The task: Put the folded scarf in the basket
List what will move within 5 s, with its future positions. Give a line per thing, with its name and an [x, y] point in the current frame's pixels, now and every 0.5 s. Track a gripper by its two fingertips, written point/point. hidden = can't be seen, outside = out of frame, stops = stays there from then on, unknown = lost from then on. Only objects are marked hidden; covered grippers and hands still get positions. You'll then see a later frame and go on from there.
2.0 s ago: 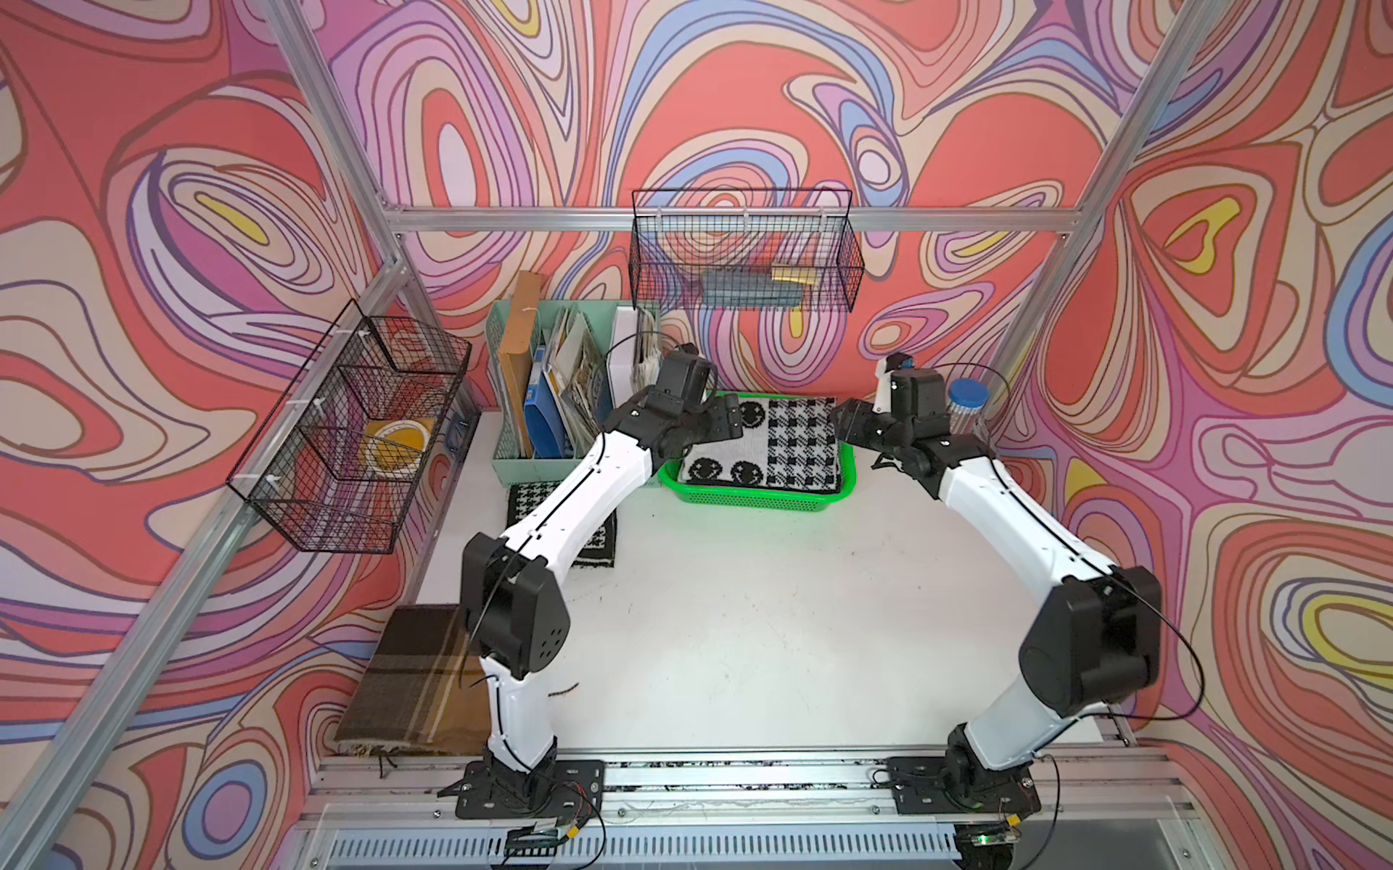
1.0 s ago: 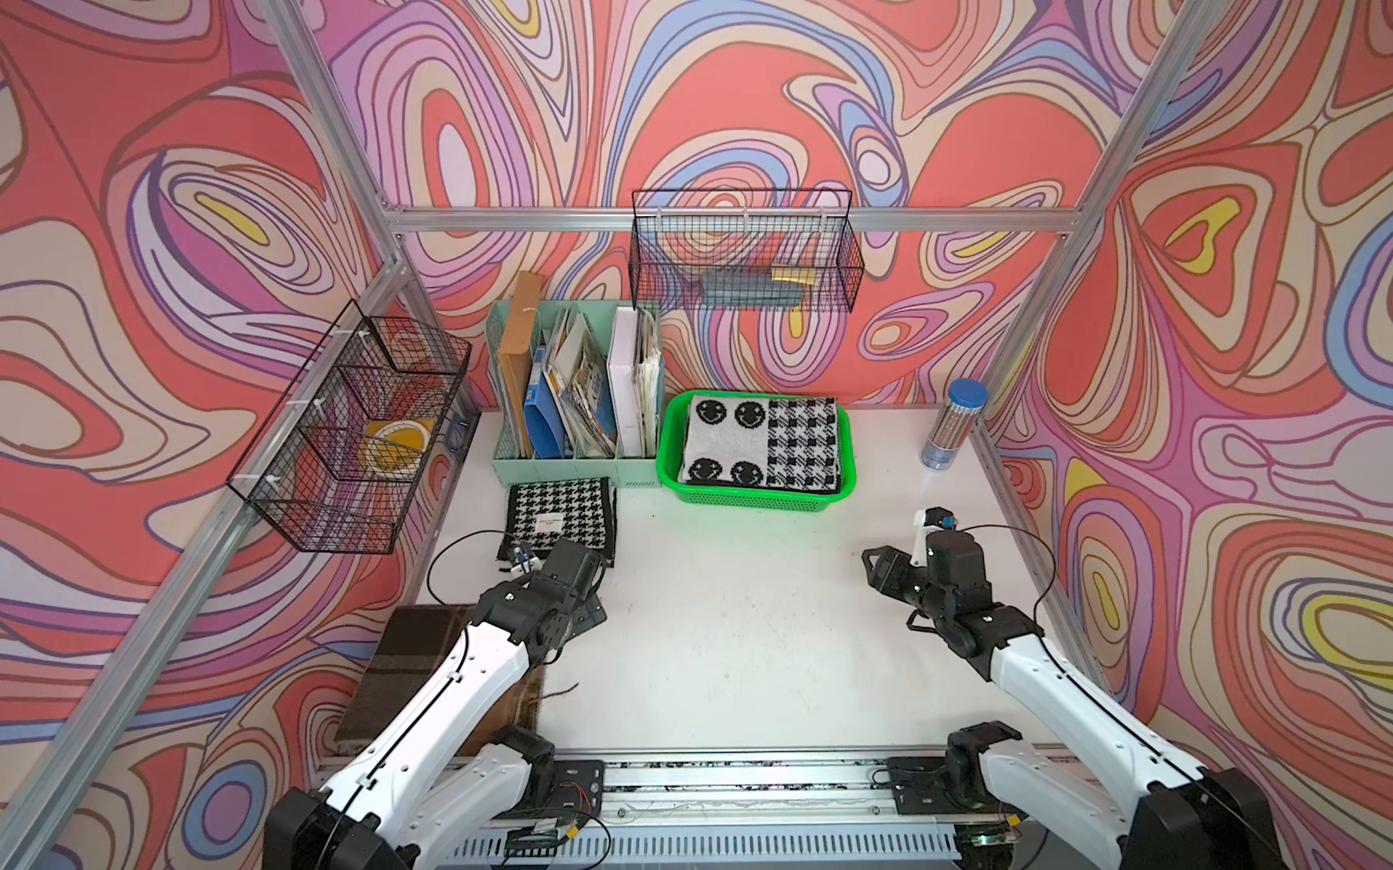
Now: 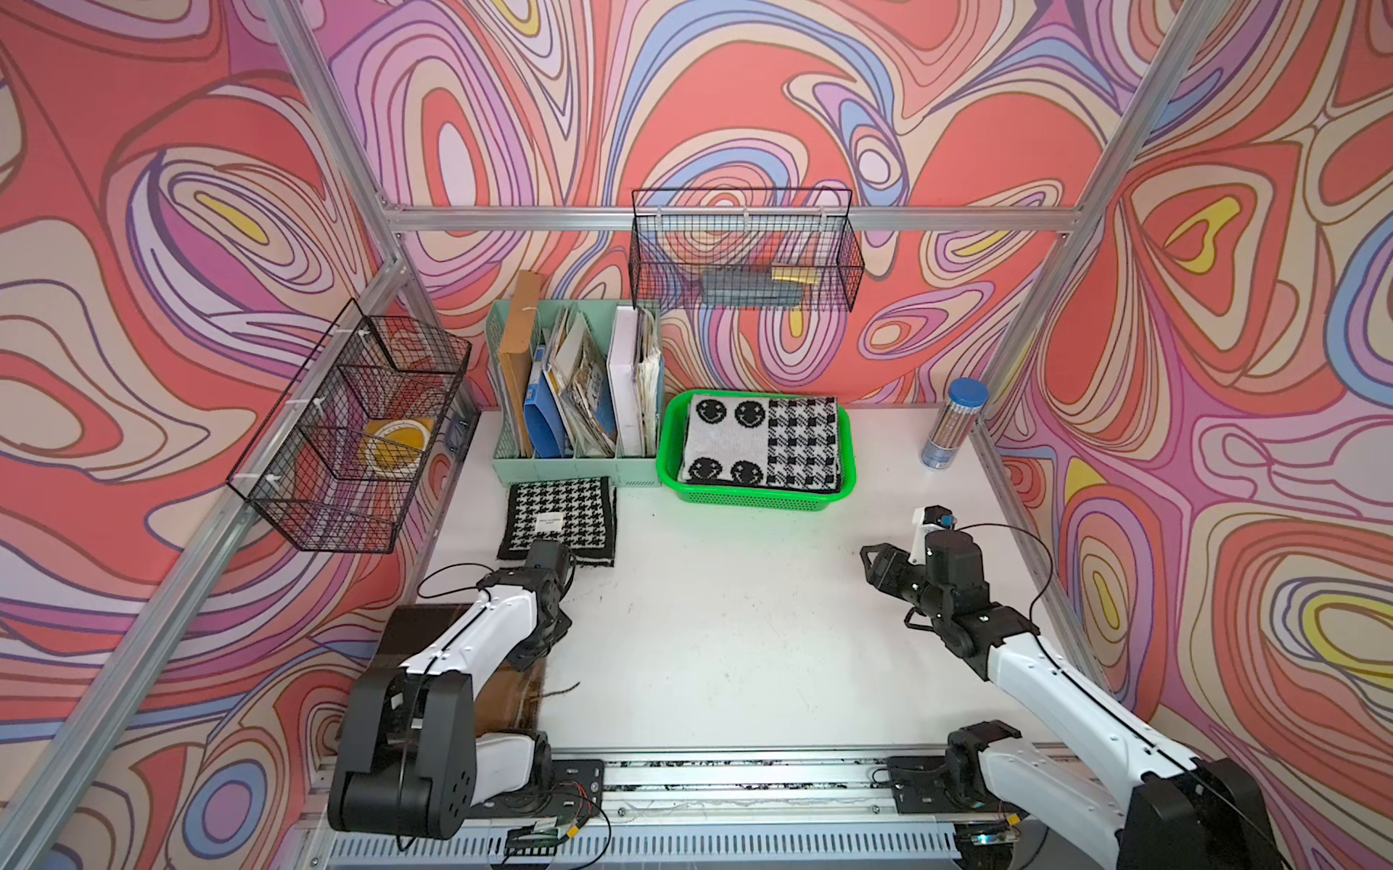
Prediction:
brown plaid folded scarf: [444, 679] [472, 670] [557, 650] [705, 616] [734, 607] [734, 607] [734, 607] [729, 609] [750, 617] stops
robot's left gripper: [520, 658]/[540, 640] [548, 638]/[549, 636] [623, 627]/[624, 626] [747, 573]/[756, 566] [735, 558]/[778, 539] [625, 621]/[672, 598] [611, 633]/[656, 606] [606, 643]/[652, 616] [618, 639]/[665, 616] [649, 611]/[695, 593] [672, 609]/[711, 594]
robot's right gripper: [865, 551]/[890, 561] [865, 552]/[891, 562] [864, 554]/[890, 564] [863, 557]/[889, 567] [855, 561]/[881, 571] [817, 570]/[841, 580] [777, 572]/[804, 576] [781, 595]/[785, 595] [798, 605]/[825, 611] [804, 582]/[838, 593] [793, 582]/[823, 594]

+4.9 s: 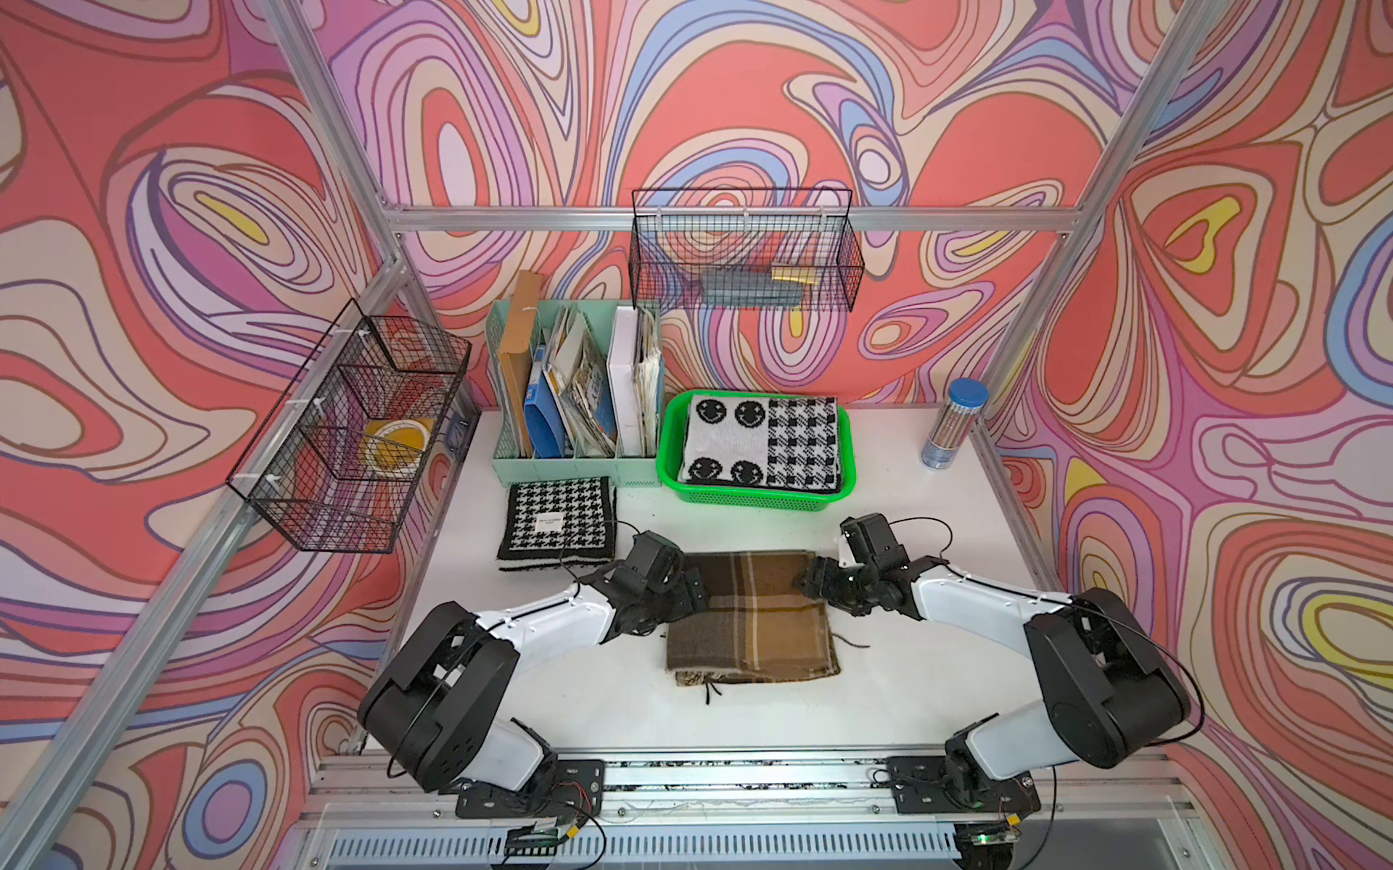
brown plaid folded scarf: [751, 618] [757, 621] [764, 610] [768, 558] [770, 492] [768, 448] [762, 433] stops
robot's left gripper: [667, 612]/[708, 595] [695, 618]/[705, 614] [713, 603]/[716, 602] [719, 542]/[722, 542] [721, 466]/[723, 466] [723, 429]/[726, 428] [723, 409]/[725, 408] [720, 410]/[729, 408] [702, 417]/[742, 405] [667, 475]/[712, 465] [594, 571]/[648, 560]
robot's right gripper: [796, 584]/[826, 596] [799, 594]/[801, 595] [816, 577]/[818, 578] [837, 530]/[839, 531] [831, 464]/[834, 465] [822, 429]/[825, 430] [815, 417]/[817, 418] [816, 412]/[818, 413] [823, 400]/[844, 411] [871, 461]/[896, 471] [862, 553]/[885, 562]

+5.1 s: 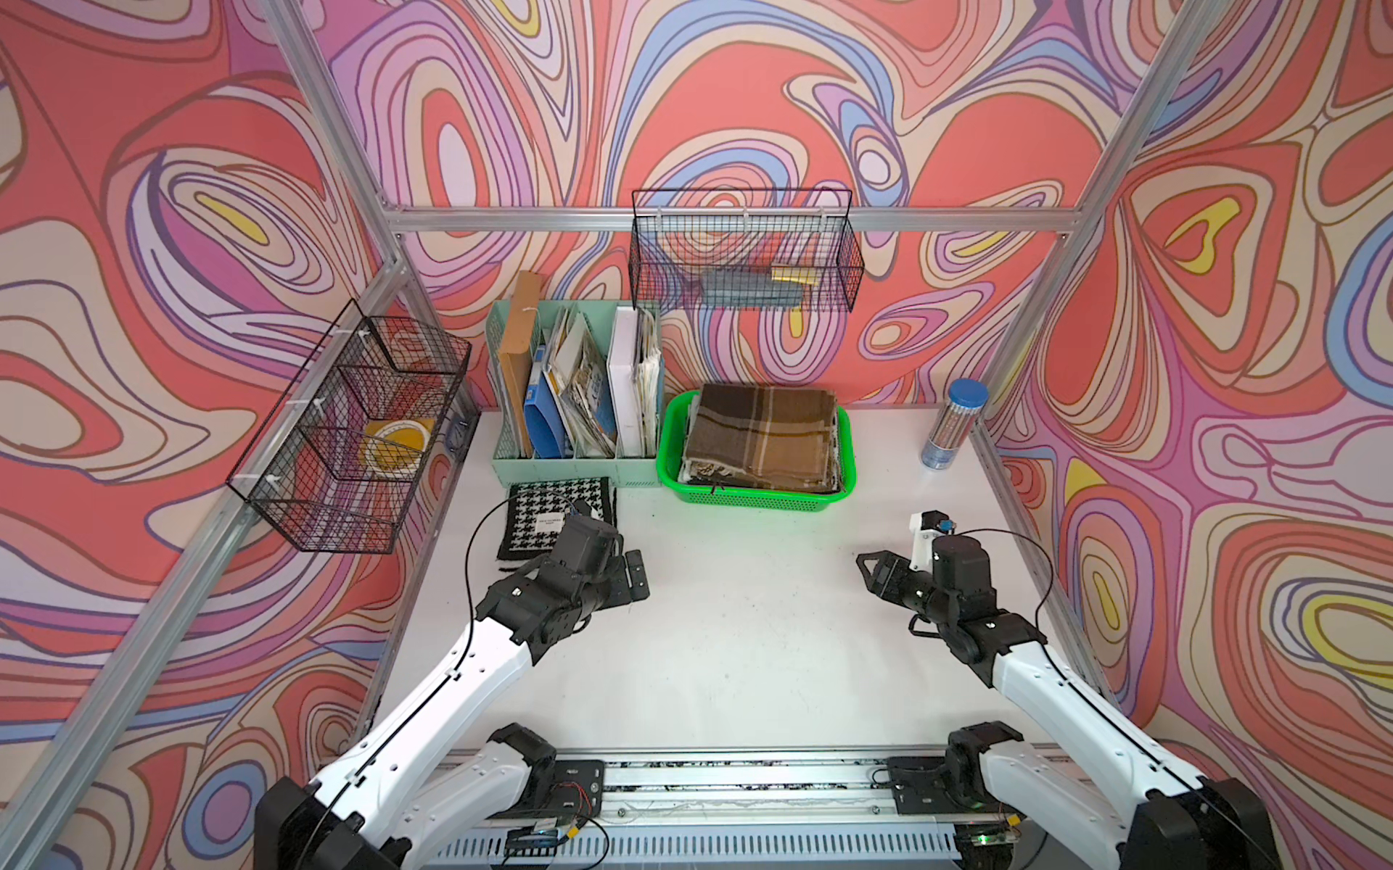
black-and-white houndstooth folded scarf: [559, 522] [559, 522] [559, 522] [559, 522] [559, 522] [587, 547] [648, 586] [712, 610] [738, 620] stops
robot's left gripper: [587, 580]/[641, 568] [572, 595]/[617, 582] [582, 538]/[620, 532] [586, 536]/[620, 534] [596, 546]/[603, 546] [617, 567]/[619, 567] [711, 620]/[714, 620] [778, 643]/[796, 643] [710, 588]/[763, 584] [653, 633]/[701, 619] [669, 634]/[712, 620]
robot's right gripper: [860, 559]/[883, 567] [862, 556]/[883, 564] [860, 555]/[882, 563] [859, 556]/[880, 564] [857, 557]/[879, 566] [856, 558]/[878, 566] [855, 560]/[877, 569] [854, 561]/[875, 570] [826, 569]/[851, 578] [785, 590]/[810, 592] [774, 609]/[799, 611]

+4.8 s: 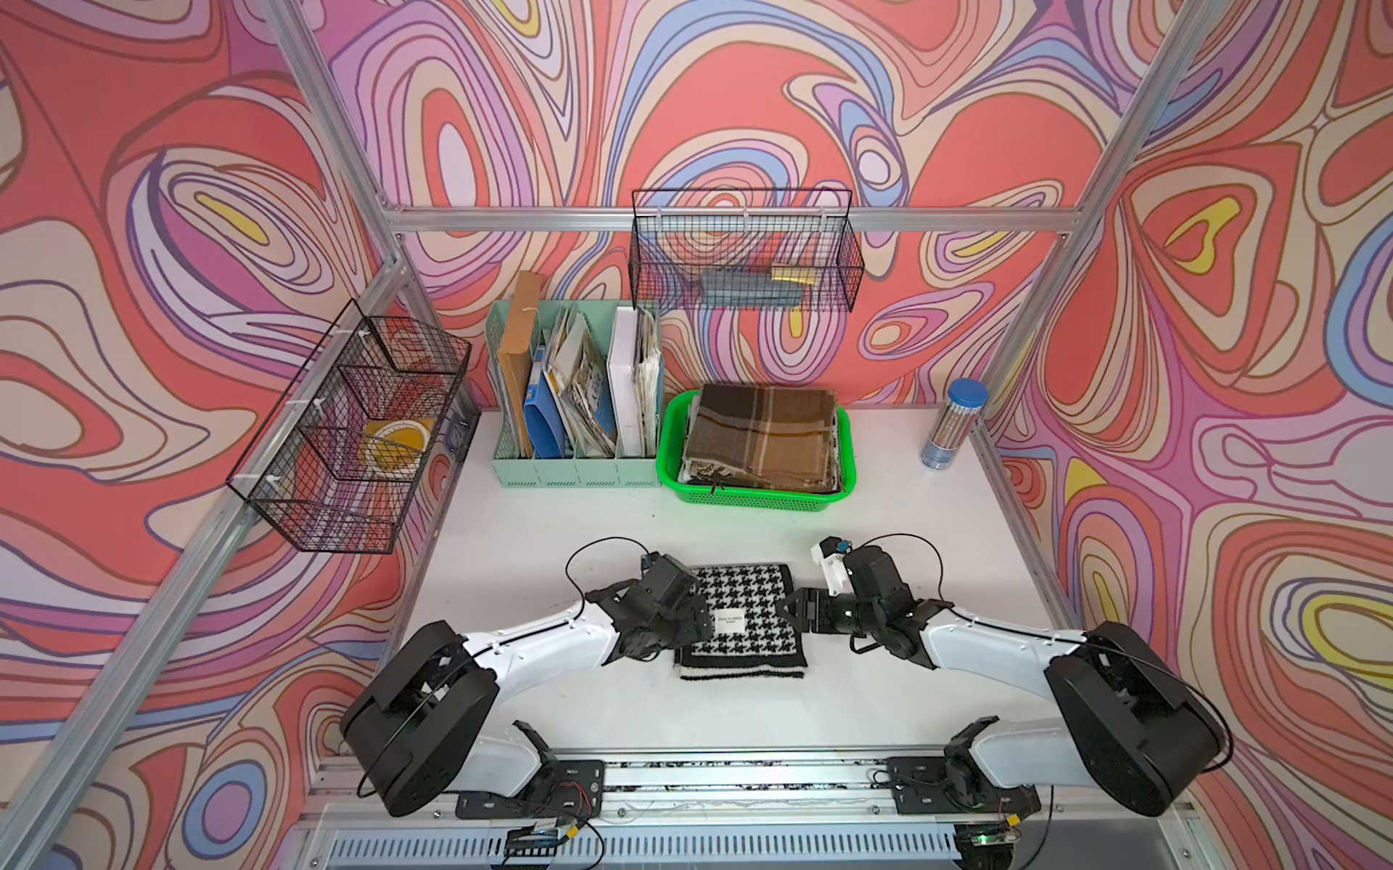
black-and-white houndstooth folded scarf: [738, 620] [738, 620] [740, 620] [746, 608] [758, 521] [763, 421] stops
robot's left gripper: [663, 636]/[709, 623] [673, 630]/[714, 617] [686, 628]/[713, 620] [711, 617]/[715, 617] [725, 501]/[728, 501] [729, 416]/[733, 415] [726, 415]/[736, 413] [687, 426]/[734, 412] [621, 480]/[675, 471] [567, 524]/[626, 524] [529, 542]/[587, 538]
robot's right gripper: [778, 608]/[804, 609] [771, 607]/[795, 608] [768, 606]/[790, 608] [774, 604]/[776, 604] [784, 496]/[787, 497] [801, 410]/[804, 411] [799, 410]/[802, 411] [815, 395]/[842, 405] [881, 423]/[925, 436] [896, 462]/[954, 479] [881, 497]/[939, 501]

